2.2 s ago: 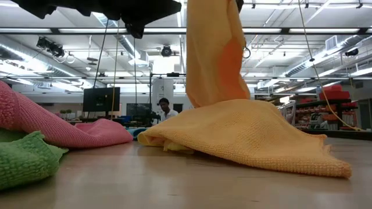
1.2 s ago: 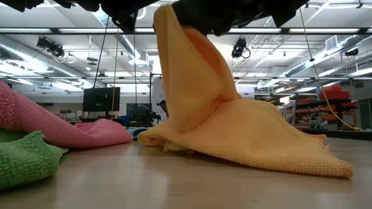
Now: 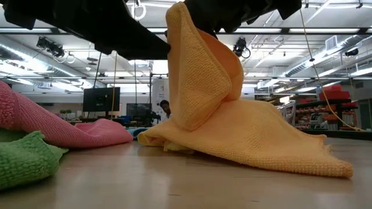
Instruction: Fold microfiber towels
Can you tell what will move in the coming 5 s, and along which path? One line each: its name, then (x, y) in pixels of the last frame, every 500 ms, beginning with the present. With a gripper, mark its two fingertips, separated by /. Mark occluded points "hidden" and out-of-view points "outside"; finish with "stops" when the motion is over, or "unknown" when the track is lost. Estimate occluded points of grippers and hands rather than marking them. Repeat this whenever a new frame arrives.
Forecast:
orange towel with white label: (201, 71) (203, 62) (205, 53) (205, 55) (206, 56) (183, 66) (159, 75) (144, 92) (140, 119) (138, 136) (142, 136)
robot's left gripper: (172, 54)/(168, 48) (175, 38)/(169, 32) (181, 21)/(172, 14) (180, 5)/outside (183, 18)/(180, 12) (173, 36)/(172, 35) (121, 47)/(116, 43) (68, 49)/(49, 39) (113, 48)/(98, 33) (149, 74)/(136, 60) (139, 115)/(130, 118)
robot's right gripper: (173, 16)/(167, 35) (170, 1)/(163, 22) outside outside outside/(171, 15) (210, 0)/(203, 18) (256, 53)/(236, 55) (236, 90)/(213, 84) (246, 99)/(226, 93) (265, 102)/(240, 96) (265, 103)/(241, 97)

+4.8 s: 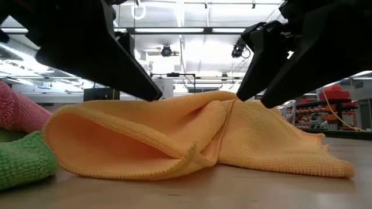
orange towel with white label: (138, 136) (146, 137) (137, 141) (128, 144) (119, 147) (133, 123) (147, 99) (162, 77) (184, 64) (206, 51) (217, 50)
green towel: (26, 159) (26, 159) (23, 161) (20, 164) (16, 166) (17, 164) (17, 162) stops
robot's left gripper: (158, 98)/(152, 97) (114, 139)/(109, 143) (28, 167)/(17, 168) (86, 77)/(56, 65) (102, 152)/(59, 171) (101, 93)/(94, 93) (103, 2)/outside outside outside outside outside
robot's right gripper: (266, 104)/(242, 98) (259, 95)/(236, 92) (249, 75)/(216, 78) (241, 79)/(212, 81) (242, 79)/(213, 82) (235, 58)/(202, 63) outside/(196, 7) (199, 23)/(190, 20) outside (204, 2)/(203, 2) outside

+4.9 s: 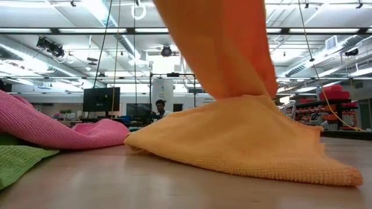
orange towel with white label: (224, 41) (192, 89) (179, 108) (175, 113) (177, 129) (179, 131) (179, 131) (180, 130) (180, 129) (176, 102) (201, 89)
robot's left gripper: outside outside outside (145, 13)/(145, 13) (154, 39)/(154, 38) (120, 86)/(111, 89) (109, 114)/(92, 128) (104, 129)/(91, 142) (108, 134)/(103, 139) (92, 30)/(91, 30) outside
robot's right gripper: outside outside (195, 14)/(195, 14) (203, 26)/(203, 26) (244, 70)/(243, 70) (266, 72)/(265, 72) (257, 69)/(256, 69) (253, 66)/(252, 66) (250, 67)/(248, 67) outside outside

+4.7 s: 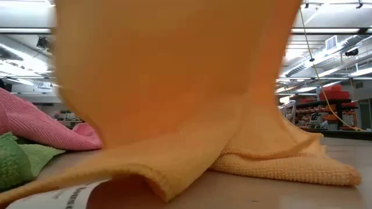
orange towel with white label: (173, 84) (220, 92) (233, 100) (223, 106) (214, 112) (217, 119) (224, 127) (228, 131) stops
robot's left gripper: outside outside outside outside outside (141, 14)/(140, 13) (161, 61)/(152, 71) (166, 100)/(157, 113) (172, 103)/(165, 117) (174, 106)/(170, 119) (165, 116)/(163, 121)
robot's right gripper: outside outside outside (251, 28)/(250, 28) (266, 60)/(265, 60) (278, 49)/(278, 49) (277, 48)/(276, 48) (275, 46)/(274, 46) (274, 45)/(273, 45) stops

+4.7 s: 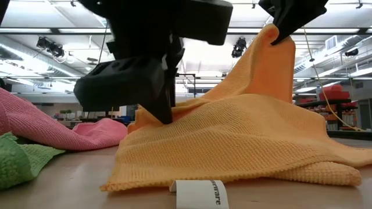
orange towel with white label: (228, 131) (232, 130) (235, 129) (238, 129) (238, 138) (237, 140) stops
plain orange towel: (243, 143) (243, 143) (243, 143) (243, 143) (243, 143) (246, 144) (250, 146) stops
robot's left gripper: (170, 113)/(166, 124) (159, 112)/(158, 112) (149, 107)/(148, 108) (156, 114)/(155, 115) (145, 168)/(143, 170) (162, 170)/(159, 174) (166, 159)/(150, 181) (144, 145)/(102, 175) (158, 166)/(115, 205) (147, 193)/(145, 195) (186, 113)/(186, 114)
robot's right gripper: (272, 44)/(272, 44) (273, 43)/(272, 43) (295, 54)/(294, 54) (353, 76)/(351, 76) outside outside outside outside outside outside/(368, 56) outside/(356, 70)

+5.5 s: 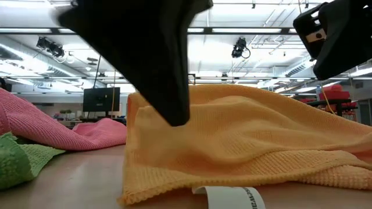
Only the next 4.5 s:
orange towel with white label: (235, 139) (235, 139) (235, 139) (235, 139) (235, 139) (235, 141) (233, 144) (231, 147) stops
green towel: (21, 160) (21, 160) (21, 160) (19, 165) (21, 163) (25, 163) (28, 164) stops
robot's left gripper: (178, 123)/(178, 123) (164, 128)/(137, 146) (166, 98)/(117, 128) (165, 122)/(128, 156) (180, 100)/(159, 127) (161, 150)/(158, 153) (155, 156)/(151, 160) (149, 175)/(122, 204) (159, 168)/(126, 205) (157, 172)/(131, 203)
robot's right gripper: outside/(319, 75) (369, 61)/(313, 70) (368, 59)/(311, 69) (367, 58)/(311, 68) (366, 57)/(311, 68) (362, 58)/(309, 68) (364, 56)/(309, 67) outside/(335, 92) outside (353, 141)/(331, 130)

